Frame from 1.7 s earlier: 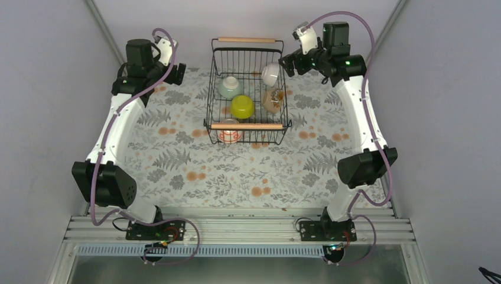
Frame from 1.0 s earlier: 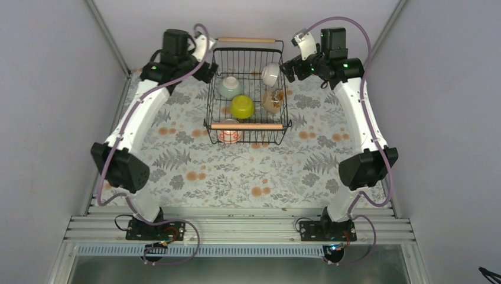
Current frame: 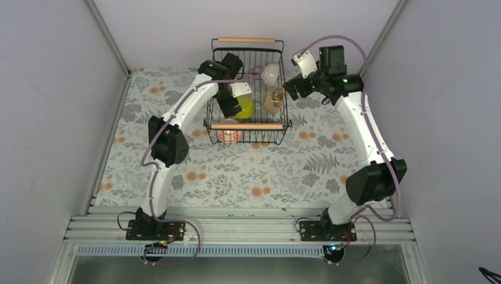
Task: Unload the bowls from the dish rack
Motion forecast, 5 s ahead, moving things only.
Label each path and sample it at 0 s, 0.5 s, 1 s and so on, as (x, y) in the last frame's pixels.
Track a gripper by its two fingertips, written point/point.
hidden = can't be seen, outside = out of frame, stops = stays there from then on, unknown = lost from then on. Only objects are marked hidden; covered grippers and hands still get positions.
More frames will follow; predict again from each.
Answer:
red and white patterned bowl: (229, 132) (229, 134) (229, 138) (229, 141) (229, 141) (229, 141) (229, 141) (231, 139) (235, 129) (238, 117) (234, 98)
beige floral bowl: (272, 100) (273, 102) (273, 105) (273, 109) stops
robot's left gripper: (225, 96)/(234, 116) (227, 111)/(232, 131) (233, 115)/(236, 136) (233, 119)/(234, 139) (230, 123)/(230, 141) (230, 125)/(229, 140) (232, 127)/(231, 139) (232, 128)/(231, 138) (235, 118)/(235, 129) (236, 104)/(237, 116) (232, 88)/(234, 101)
robot's right gripper: (284, 86)/(305, 72) (283, 90)/(304, 76) (283, 90)/(304, 75) (283, 96)/(303, 82) stops

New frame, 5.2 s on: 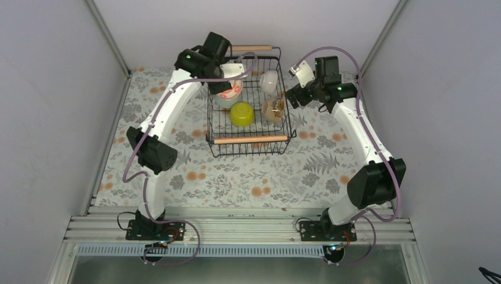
red and white patterned bowl: (229, 88) (223, 74) (233, 80) (242, 85) (251, 90) (258, 93) (261, 90) (263, 84) (290, 74) (321, 100) (330, 117)
robot's left gripper: (223, 76)/(226, 88) (212, 65)/(218, 78) (223, 70)/(229, 82) (231, 75)/(237, 85) (241, 80)/(246, 90) (247, 84)/(252, 94) (250, 85)/(254, 95) (244, 74)/(254, 95) (219, 63)/(233, 87) (208, 78)/(220, 100) (207, 70)/(219, 93)
robot's right gripper: (285, 95)/(306, 80) (282, 97)/(301, 82) (265, 97)/(275, 85) (266, 95)/(267, 89) (260, 94)/(259, 89) (259, 92)/(258, 91) (259, 93)/(259, 93) (262, 89)/(261, 89) (279, 79)/(280, 78) (313, 108)/(314, 108) (318, 125)/(320, 124)

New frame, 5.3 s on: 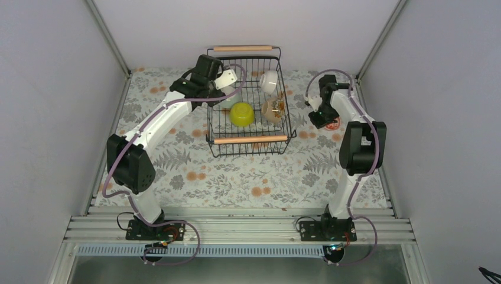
pale green bowl: (228, 97) (228, 97) (228, 97) (228, 97) (228, 97) (228, 99) (231, 109) (233, 115) stops
black wire dish rack: (249, 104) (249, 104) (249, 104) (249, 104) (249, 104) (249, 106) (250, 117) (252, 124) stops
lime yellow bowl: (242, 115) (242, 115) (242, 115) (242, 115) (242, 115) (242, 117) (244, 128) (244, 139) (243, 144) stops
beige floral bowl: (273, 110) (273, 110) (273, 110) (273, 110) (273, 110) (273, 111) (271, 121) (268, 129) stops
small white bowl: (268, 82) (268, 82) (268, 82) (268, 82) (268, 82) (269, 84) (275, 95) (278, 102) stops
robot's left gripper: (207, 70)/(219, 93) (206, 68)/(219, 91) (210, 68)/(222, 91) (212, 66)/(223, 89) (221, 61)/(232, 83) (222, 65)/(232, 87) (223, 65)/(233, 86) (229, 69)/(238, 91) (233, 82)/(238, 104) (232, 95)/(235, 116) (233, 100)/(233, 120)
robot's right gripper: (318, 126)/(319, 126) (319, 130)/(320, 130) (318, 132)/(324, 128) (315, 124)/(326, 118) (295, 99)/(296, 98) (283, 131)/(283, 130) (273, 156)/(274, 156) (282, 164)/(282, 163) (275, 148)/(280, 137) (280, 137)/(289, 122) (281, 136)/(288, 123)

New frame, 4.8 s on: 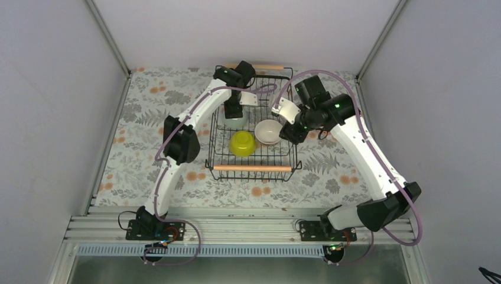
robot's left gripper: (233, 98)/(234, 118) (234, 103)/(234, 120) (235, 107)/(234, 120) (237, 106)/(236, 122) (239, 107)/(238, 121) (238, 109)/(237, 119) (237, 105)/(236, 118) (238, 102)/(236, 119) (239, 102)/(236, 120) (238, 107)/(235, 122) (237, 107)/(236, 118)
robot's right gripper: (281, 137)/(289, 122) (281, 140)/(289, 127) (284, 137)/(291, 124) (284, 138)/(291, 125) (284, 139)/(291, 127) (284, 140)/(291, 128) (285, 138)/(292, 127) (285, 139)/(292, 128) (285, 143)/(292, 132) stops

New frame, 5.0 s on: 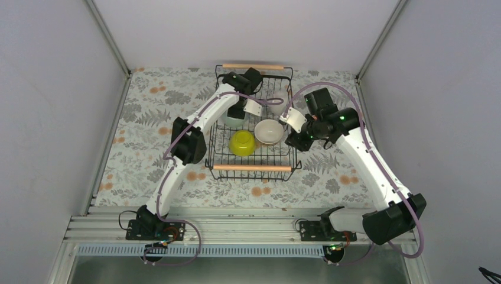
pale green bowl: (233, 115) (233, 115) (233, 113) (234, 109) (236, 105) (240, 99) (243, 95) (249, 90) (255, 89) (261, 91) (267, 93)
robot's left gripper: (237, 107)/(235, 118) (237, 107)/(235, 117) (236, 104)/(234, 115) (237, 101)/(236, 112) (239, 95)/(238, 106) (241, 91)/(241, 102) (243, 84)/(244, 96) (246, 80)/(249, 92) (250, 78)/(253, 91) (256, 80)/(259, 92) (262, 83)/(265, 95)
robot's right gripper: (286, 143)/(293, 132) (287, 142)/(294, 131) (286, 140)/(293, 130) (285, 131)/(295, 118) (283, 126)/(292, 115) (282, 117)/(288, 110) (285, 107)/(289, 103) (282, 102)/(285, 99) (280, 97)/(281, 96) (277, 95)/(276, 94) (272, 96)/(271, 96)

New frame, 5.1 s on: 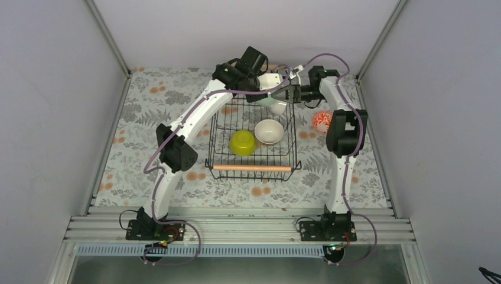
pale green bowl: (268, 94) (269, 94) (273, 96) (276, 99) (277, 99) (277, 96) (293, 91) (321, 84) (335, 103) (342, 117) (344, 122)
robot's left gripper: (262, 84)/(265, 96) (263, 83)/(266, 95) (263, 84)/(266, 96) (264, 85)/(268, 100) (261, 84)/(265, 101) (251, 68)/(259, 93) (236, 72)/(244, 96) (229, 67)/(238, 91) (230, 71)/(238, 94) (229, 79)/(236, 102) (228, 85)/(235, 107)
robot's right gripper: (272, 96)/(271, 96) (272, 96)/(272, 95) (273, 97)/(272, 96) (275, 100)/(275, 100) (274, 101)/(274, 101) (277, 96)/(277, 96) (285, 94)/(285, 94) (311, 87)/(311, 87) (325, 112)/(325, 112) (332, 119)/(332, 119) (329, 124)/(329, 124)

